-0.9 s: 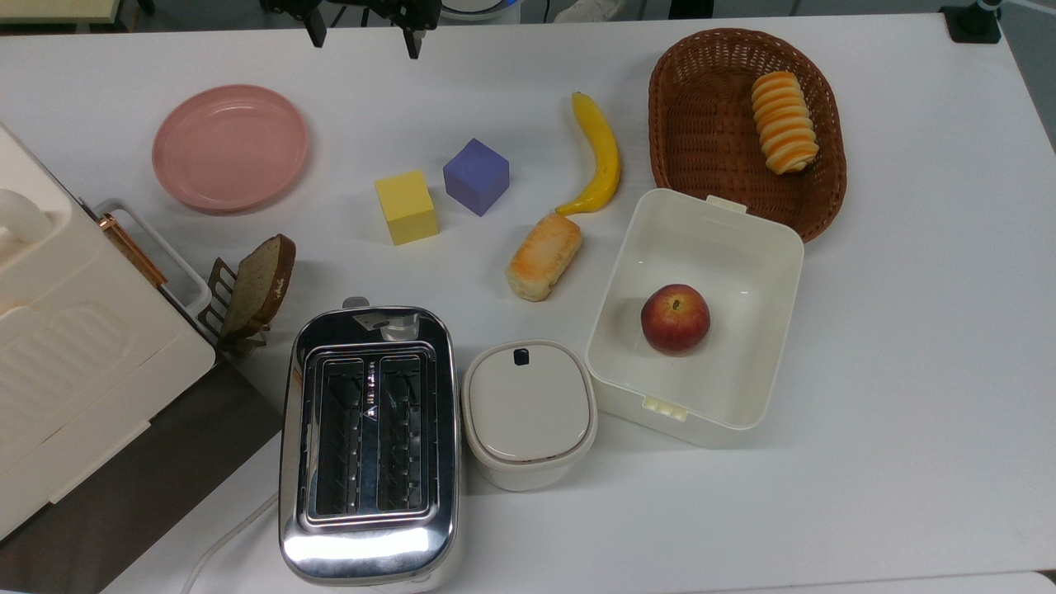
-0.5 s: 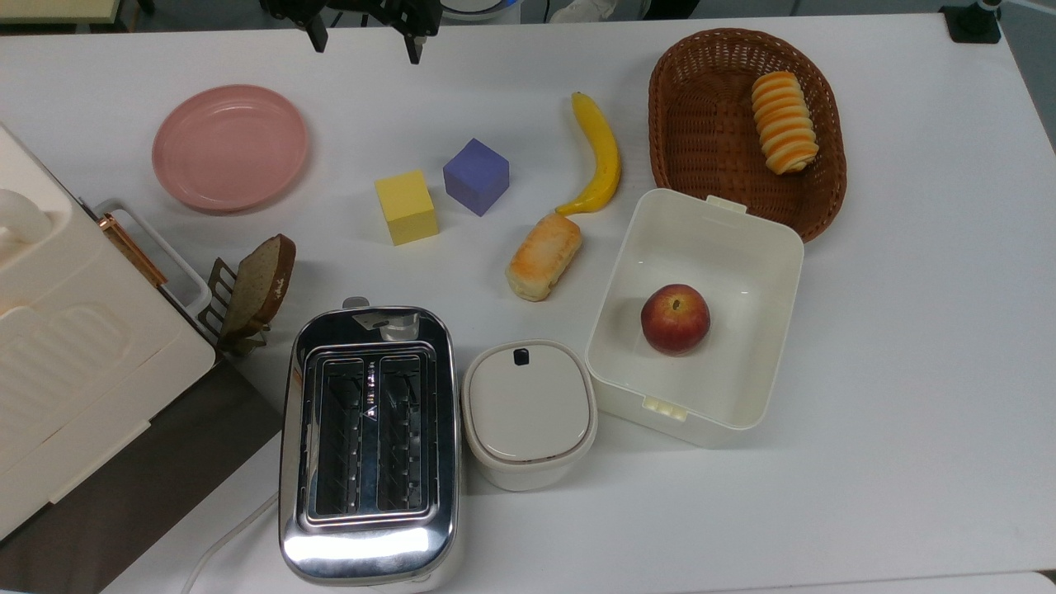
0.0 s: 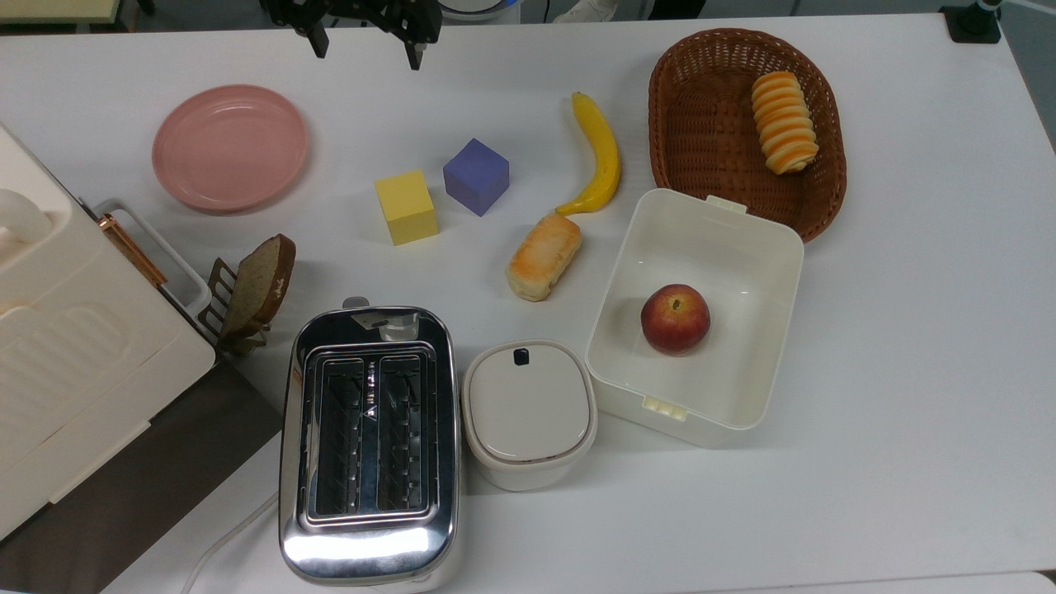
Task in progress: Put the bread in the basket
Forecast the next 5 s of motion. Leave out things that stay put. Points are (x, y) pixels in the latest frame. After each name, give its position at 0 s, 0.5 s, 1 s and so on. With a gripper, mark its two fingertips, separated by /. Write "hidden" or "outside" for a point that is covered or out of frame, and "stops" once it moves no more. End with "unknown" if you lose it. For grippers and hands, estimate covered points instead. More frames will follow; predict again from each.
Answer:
plain golden bread roll: (544, 257) (544, 257) (544, 257) (544, 257) (544, 257) (544, 257) (544, 257) (547, 259) (545, 256) (525, 216) (649, 117)
gripper: (327, 52)/(413, 62) (328, 53)/(413, 62) (320, 55)/(406, 63) (311, 53)/(395, 61) (309, 60)/(393, 64) (430, 81)/(506, 105) (488, 169)/(553, 203) (492, 229)/(551, 265) (511, 251)/(557, 281) (505, 224)/(519, 233) (627, 126)/(637, 130)

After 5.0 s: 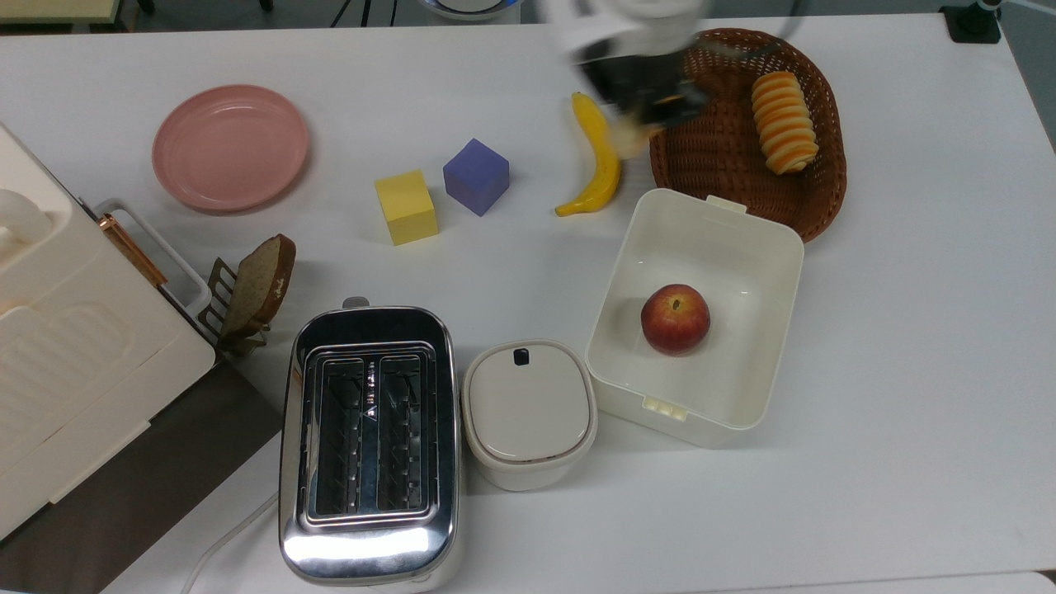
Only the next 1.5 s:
plain golden bread roll: (648, 117) (742, 111) (694, 153) (690, 144)
gripper: (625, 126)/(635, 130) (717, 112)/(743, 123) (672, 91)/(741, 119) (513, 31)/(595, 46)

